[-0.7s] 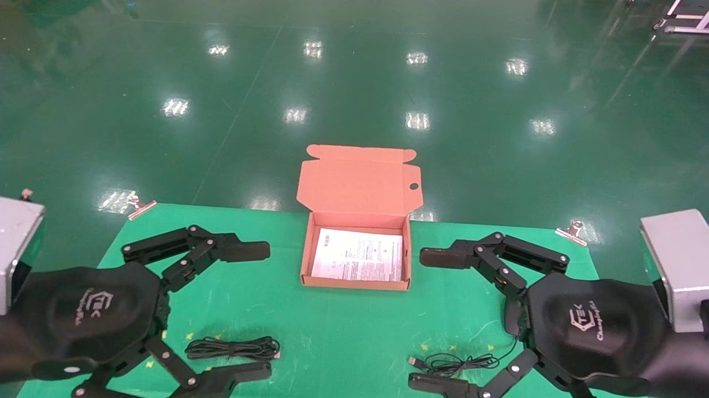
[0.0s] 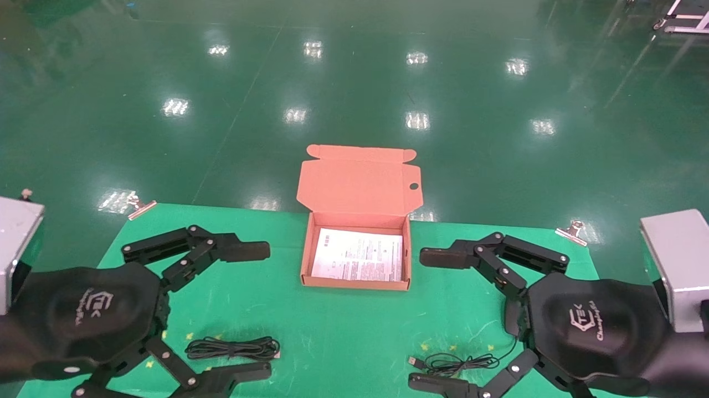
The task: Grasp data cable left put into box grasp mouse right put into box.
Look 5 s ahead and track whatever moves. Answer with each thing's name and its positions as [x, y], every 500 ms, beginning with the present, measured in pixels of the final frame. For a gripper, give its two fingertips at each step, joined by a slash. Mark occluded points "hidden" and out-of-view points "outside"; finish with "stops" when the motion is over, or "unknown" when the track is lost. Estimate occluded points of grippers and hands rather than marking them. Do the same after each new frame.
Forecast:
black coiled data cable: [233, 348] [233, 348] [233, 348] [233, 348] [233, 348] [233, 348] [233, 348] [233, 349] [233, 348] [226, 325] [227, 264]
black wired mouse: [517, 314] [517, 314] [517, 314] [517, 314] [517, 314] [517, 314] [517, 314] [517, 314] [517, 314] [519, 312] [497, 281]
robot's left gripper: [260, 362]/[261, 266] outside/[278, 318] outside/[274, 340] [236, 386]/[249, 335] [223, 385]/[230, 339] [229, 379]/[230, 336] [232, 372]/[231, 330] [233, 368]/[232, 333] [235, 361]/[235, 341] [232, 347]/[231, 339] [227, 250]/[226, 244]
robot's right gripper: [432, 365]/[435, 274] [456, 395]/[450, 313] [505, 388]/[478, 329] [524, 393]/[494, 343] [515, 378]/[494, 332] [494, 388]/[476, 343] [490, 385]/[474, 342] [487, 381]/[474, 345] [482, 372]/[475, 353] [483, 356]/[481, 351] [497, 233]/[497, 229]

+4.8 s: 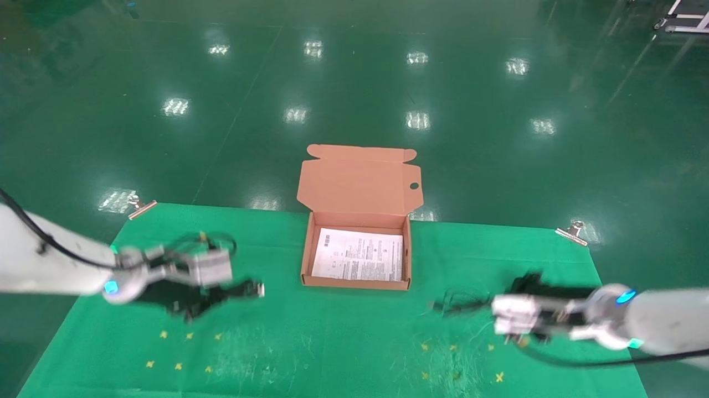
black coiled data cable: [217, 295] [242, 216] [267, 138] [261, 126] [235, 156] [212, 169] [213, 169] [213, 169] [275, 196] [344, 227] [354, 238]
black wired mouse: [521, 308] [461, 239] [402, 170] [371, 159] [361, 190] [354, 230] [343, 256] [345, 258] [354, 264] stops
robot's left gripper: [225, 298]/[225, 292] [244, 188]/[242, 182] [266, 127]/[265, 120] [262, 130]/[261, 123] [229, 166]/[227, 159] [205, 178]/[204, 171] [204, 178]/[203, 172] [209, 180]/[208, 174] [269, 202]/[269, 196] [340, 230]/[340, 224] [349, 237]/[350, 232]
robot's right gripper: [496, 298]/[495, 294] [463, 143]/[464, 139] [390, 80]/[391, 76] [361, 88]/[362, 84] [346, 141]/[347, 137] [330, 188]/[331, 185] [354, 219]/[355, 217] [366, 227]/[368, 223] [394, 213]/[399, 200] [452, 196]/[465, 165] [469, 199]/[486, 157]

